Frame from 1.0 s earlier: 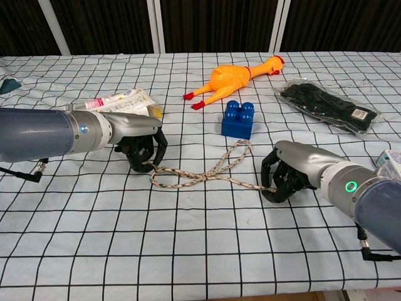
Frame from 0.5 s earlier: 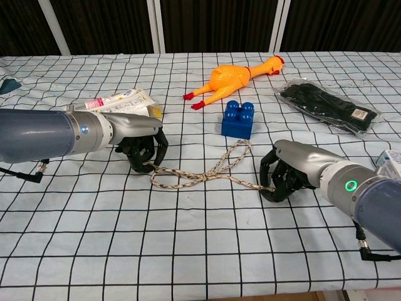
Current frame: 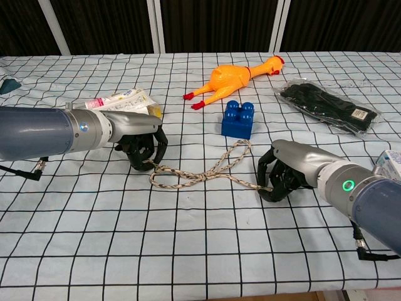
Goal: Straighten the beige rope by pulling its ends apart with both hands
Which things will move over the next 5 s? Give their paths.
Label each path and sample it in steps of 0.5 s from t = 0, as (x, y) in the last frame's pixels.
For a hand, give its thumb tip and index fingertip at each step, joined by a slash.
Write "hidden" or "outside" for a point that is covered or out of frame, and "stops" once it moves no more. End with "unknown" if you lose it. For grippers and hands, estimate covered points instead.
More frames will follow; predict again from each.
beige rope: (205, 171) (207, 167) (223, 154) (248, 127) (242, 120) (237, 138) (234, 146) (231, 149) (219, 152) stops
left robot hand: (150, 167)/(155, 164) (148, 160)/(154, 156) (132, 139)/(137, 134) (103, 111)/(107, 106) (72, 103)/(76, 99) (59, 121)/(63, 117) (54, 137)/(59, 133) (55, 147)/(60, 144) (58, 163)/(64, 149) (45, 133)/(72, 99) outside
right robot hand: (260, 192)/(262, 186) (269, 185)/(271, 179) (310, 161)/(312, 156) (357, 135)/(359, 129) outside outside outside outside outside outside outside

